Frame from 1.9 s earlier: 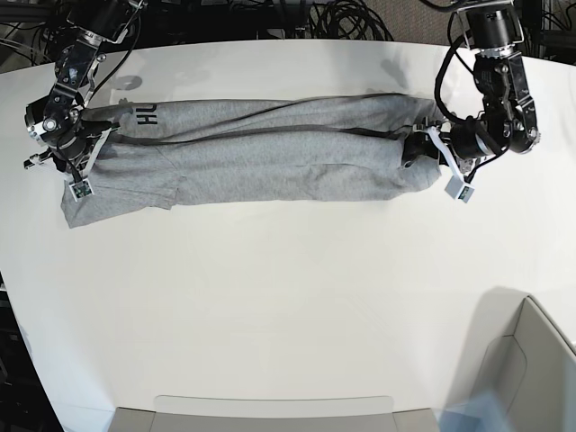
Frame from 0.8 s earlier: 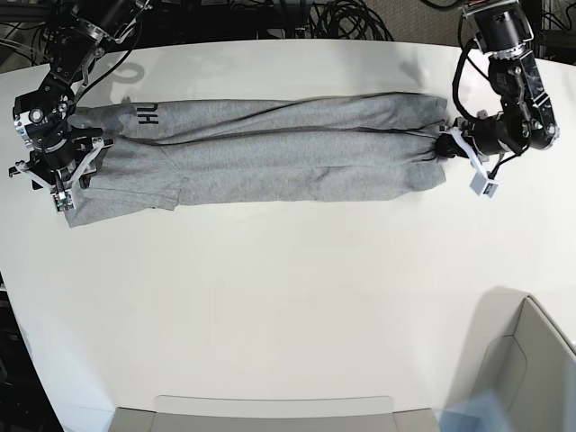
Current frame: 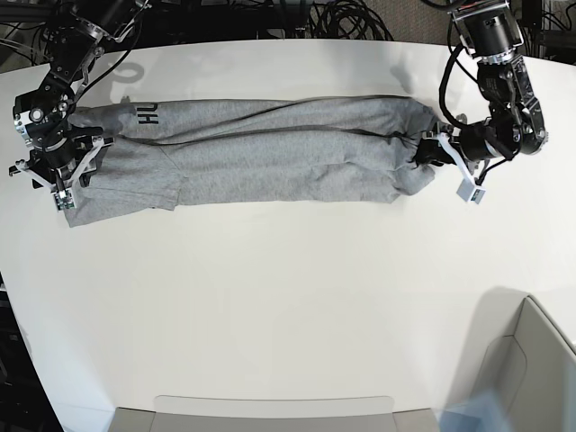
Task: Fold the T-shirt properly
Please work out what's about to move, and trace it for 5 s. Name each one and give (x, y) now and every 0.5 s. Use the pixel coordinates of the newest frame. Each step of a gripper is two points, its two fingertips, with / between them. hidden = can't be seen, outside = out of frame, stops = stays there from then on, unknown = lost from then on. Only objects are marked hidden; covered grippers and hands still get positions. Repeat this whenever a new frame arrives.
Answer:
grey T-shirt with black lettering: (248, 155) (248, 154) (250, 154) (249, 154) (246, 154) (241, 153) (251, 153) (251, 153) (255, 154) (260, 155) (265, 156)
robot's left gripper: (415, 124)/(415, 124) (419, 130)/(419, 130) (432, 132)/(432, 132) (422, 144)/(422, 144) (422, 130)/(422, 130) (389, 122)/(389, 122) (434, 130)/(434, 130) (434, 130)/(434, 130) (434, 130)/(434, 130) (435, 129)/(435, 129) (457, 153)/(457, 153)

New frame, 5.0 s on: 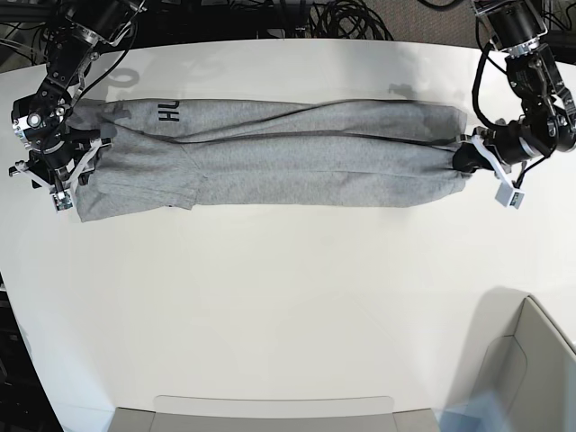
grey T-shirt with black lettering: (265, 156) (249, 156) (233, 156) (218, 156) (213, 156) stops
robot's left gripper: (457, 153)/(457, 153) (449, 169)/(449, 169) (352, 174)/(352, 174) (271, 168)/(271, 168) (239, 139)/(239, 139) (232, 165)/(232, 165) (229, 151)/(229, 151) (221, 195)/(221, 195) (342, 214)/(342, 214) (363, 208)/(363, 208) (362, 208)/(362, 208)
robot's right gripper: (79, 182)/(60, 186) (79, 182)/(60, 186) (86, 183)/(66, 188) (87, 179)/(67, 184) (87, 179)/(67, 183) (89, 174)/(70, 178) (89, 174)/(70, 179) (89, 174)/(70, 179) (151, 220)/(129, 229) (249, 179)/(229, 194) (265, 166)/(248, 180)

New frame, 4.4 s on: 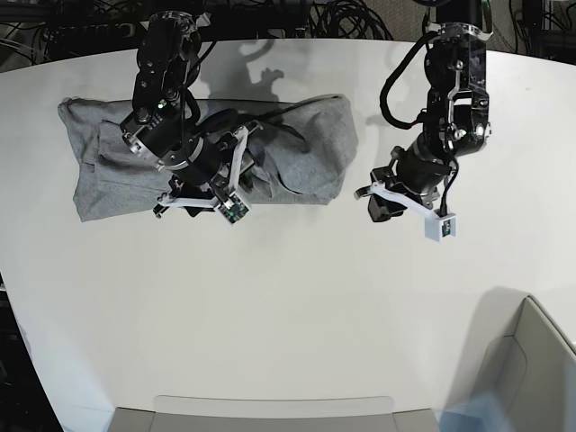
grey T-shirt with black lettering: (209, 155) (209, 155) (209, 155) (191, 156) (191, 156) (192, 159) (192, 160) (195, 162) (245, 182) (258, 187) (259, 186)
robot's left gripper: (363, 209)/(363, 209) (362, 208)/(362, 208) (362, 208)/(362, 208) (361, 207)/(361, 207) (360, 199)/(360, 199) (359, 196)/(359, 196) (263, 184)/(263, 184) (255, 148)/(255, 148) (328, 182)/(328, 182) (292, 189)/(292, 189) (294, 172)/(294, 172)
robot's right gripper: (241, 191)/(221, 206) (264, 168)/(246, 182) (238, 174)/(238, 175) (152, 168)/(151, 168) (175, 166)/(157, 173) (201, 143)/(196, 145) (120, 193)/(115, 194) (82, 143)/(77, 144) (167, 169)/(162, 171) (88, 169)/(70, 172) (135, 157)/(119, 157)

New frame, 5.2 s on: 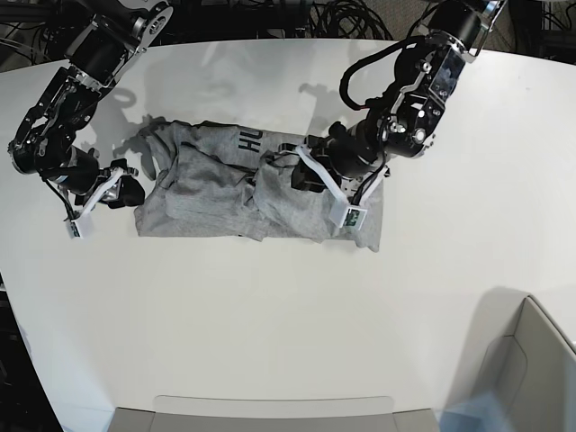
grey T-shirt with black lettering: (259, 186) (261, 187) (292, 189) (241, 194) (237, 206) (277, 203) (272, 207) (275, 206) (278, 205) (280, 206) (283, 209)
robot's left gripper: (293, 174)/(293, 174) (293, 166)/(293, 166) (296, 163)/(296, 163) (297, 157)/(297, 157) (324, 142)/(324, 142) (367, 147)/(367, 147) (368, 145)/(368, 145) (367, 150)/(367, 150) (367, 158)/(367, 158) (340, 170)/(340, 170) (284, 152)/(284, 152)
robot's right gripper: (140, 191)/(125, 192) (189, 177)/(178, 175) (223, 178)/(221, 178) (139, 201)/(136, 201) (181, 249)/(179, 251) (298, 207)/(295, 209) (345, 182)/(329, 195) (264, 247)/(255, 251) (308, 166)/(306, 168) (215, 265)/(212, 265) (195, 237)/(192, 237)

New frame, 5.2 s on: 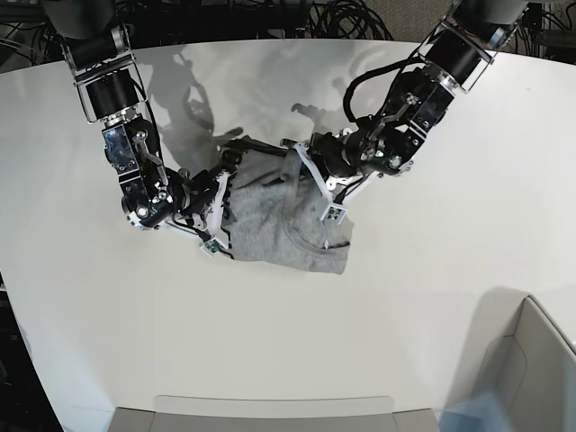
grey T-shirt with black lettering: (284, 210) (301, 220) (319, 229) (325, 241) (327, 248) (325, 247) (327, 247) (330, 247) (335, 250) (384, 250) (442, 242)
robot's left gripper: (304, 155)/(304, 155) (353, 235)/(353, 235) (334, 235)/(334, 235) (332, 177)/(332, 177) (349, 208)/(349, 208) (354, 269)/(354, 269) (334, 226)/(334, 226) (326, 248)/(326, 248) (287, 236)/(287, 236) (381, 209)/(381, 209) (404, 219)/(404, 219)
robot's right gripper: (214, 203)/(212, 204) (261, 141)/(259, 143) (210, 237)/(207, 239) (249, 205)/(246, 207) (255, 183)/(253, 185) (248, 234)/(247, 234) (239, 238)/(238, 239) (229, 231)/(229, 231) (114, 168)/(114, 168) (102, 160)/(101, 160) (114, 186)/(113, 186)

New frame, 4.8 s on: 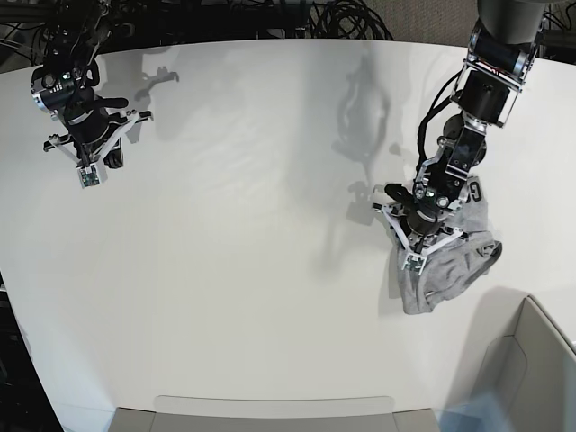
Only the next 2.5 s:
robot's left gripper: (400, 203)/(400, 203) (447, 273)/(447, 273) (481, 138)/(481, 138) (469, 47)/(469, 47) outside outside
robot's right gripper: (114, 163)/(114, 163) (124, 199)/(124, 199) (168, 108)/(168, 108) (180, 40)/(180, 40) outside outside

